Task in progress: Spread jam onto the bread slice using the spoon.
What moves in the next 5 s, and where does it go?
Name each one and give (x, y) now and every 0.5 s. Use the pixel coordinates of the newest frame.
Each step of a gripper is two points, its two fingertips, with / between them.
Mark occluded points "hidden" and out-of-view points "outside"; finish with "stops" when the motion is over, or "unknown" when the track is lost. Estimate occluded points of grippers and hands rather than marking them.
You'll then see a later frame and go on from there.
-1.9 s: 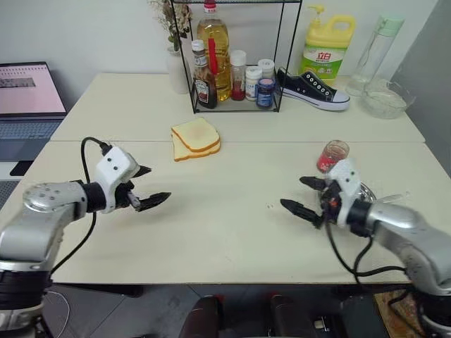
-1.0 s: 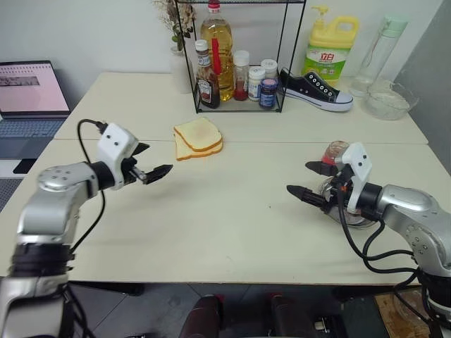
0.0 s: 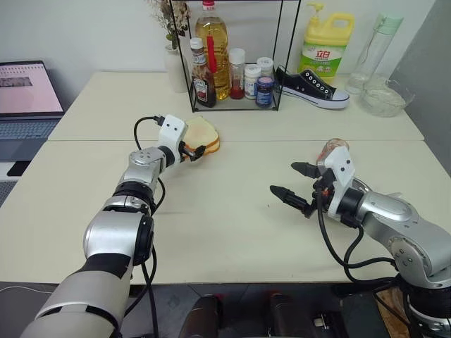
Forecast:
white bread slice: (196, 134) (196, 134) (196, 134) (196, 134) (196, 134) (196, 134) (201, 136) (213, 152) (227, 201) (232, 209) (242, 208)
left gripper: (206, 146)/(189, 130) (204, 144)/(187, 130) (195, 141)/(180, 130) (186, 134)/(170, 131) (199, 138)/(182, 139) (195, 141)/(188, 143) (194, 145)/(192, 147) (212, 167)/(209, 169) (216, 213)/(214, 214) (222, 222)/(219, 223) (226, 202)/(216, 179)
right gripper: (270, 187)/(291, 165) (270, 187)/(292, 165) (270, 186)/(292, 165) (271, 185)/(292, 164) (272, 183)/(295, 163) (272, 182)/(296, 162) (272, 183)/(296, 162) (271, 187)/(294, 165) (271, 199)/(291, 175) (271, 205)/(291, 180) (328, 206)/(352, 192)

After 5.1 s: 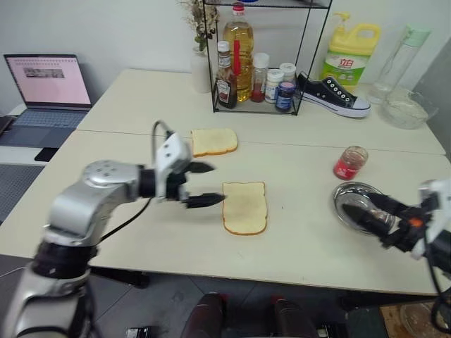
white bread slice: (245, 208) (234, 210) stops
metal spoon: hidden (374, 203) (373, 202) (370, 191) (366, 165) (362, 139) (353, 135) (345, 134) (335, 144) (343, 143) (358, 128)
left gripper: (226, 197)/(215, 168) (281, 204)/(277, 166) (282, 206)/(279, 168) (279, 200)/(274, 164) (268, 184)/(260, 151) (256, 169)/(245, 139) (268, 163)/(256, 132) (275, 160)/(264, 127) (276, 159)/(264, 127) (275, 159)/(263, 126) (272, 160)/(260, 127)
right gripper: (342, 206)/(367, 195) (396, 199)/(400, 197) (387, 203)/(385, 188) (381, 188)/(378, 171) (379, 153)/(377, 142) (378, 118)/(376, 113) (363, 120)/(360, 115) (349, 123)/(346, 117) (335, 137)/(333, 132) (348, 136)/(345, 131) (372, 119)/(370, 112)

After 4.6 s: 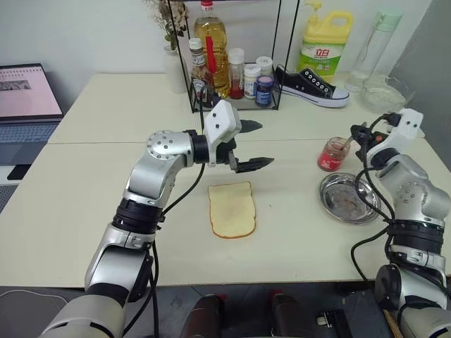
metal spoon: (348, 141) (360, 125) (346, 118) (247, 153) (239, 195) (238, 197) (236, 199) (236, 199) (235, 202) (234, 206) (245, 184)
left gripper: (274, 159)/(263, 126) (271, 160)/(260, 127) (256, 172)/(244, 140) (204, 221)/(191, 189) (199, 233)/(181, 204) (200, 231)/(182, 202) (200, 229)/(183, 200) (200, 228)/(184, 198) (201, 226)/(185, 196) (202, 224)/(187, 194) (205, 223)/(189, 193)
right gripper: (354, 133)/(352, 127) (376, 116)/(374, 108) (365, 106)/(364, 98) (245, 134)/(245, 130) (225, 189)/(226, 185) (223, 191)/(225, 187) (222, 193)/(223, 189) (223, 192)/(224, 188) (227, 190)/(228, 186) (232, 188)/(232, 185) (243, 167)/(244, 164)

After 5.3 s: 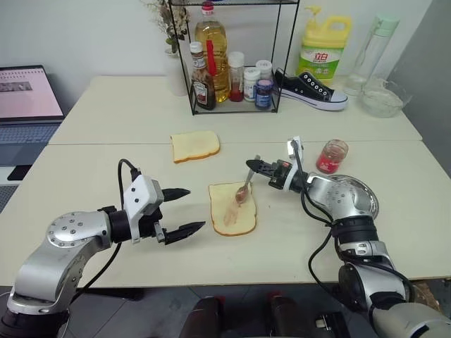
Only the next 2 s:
metal spoon: (247, 181) (235, 208) (238, 179) (298, 159) (369, 179)
left gripper: (206, 222)/(191, 192) (204, 225)/(190, 195) (205, 222)/(191, 192) (240, 199)/(229, 164) (287, 199)/(282, 163)
right gripper: (246, 163)/(247, 161) (231, 190)/(232, 188) (237, 162)/(238, 160) (302, 141)/(301, 138) (382, 170)/(381, 164)

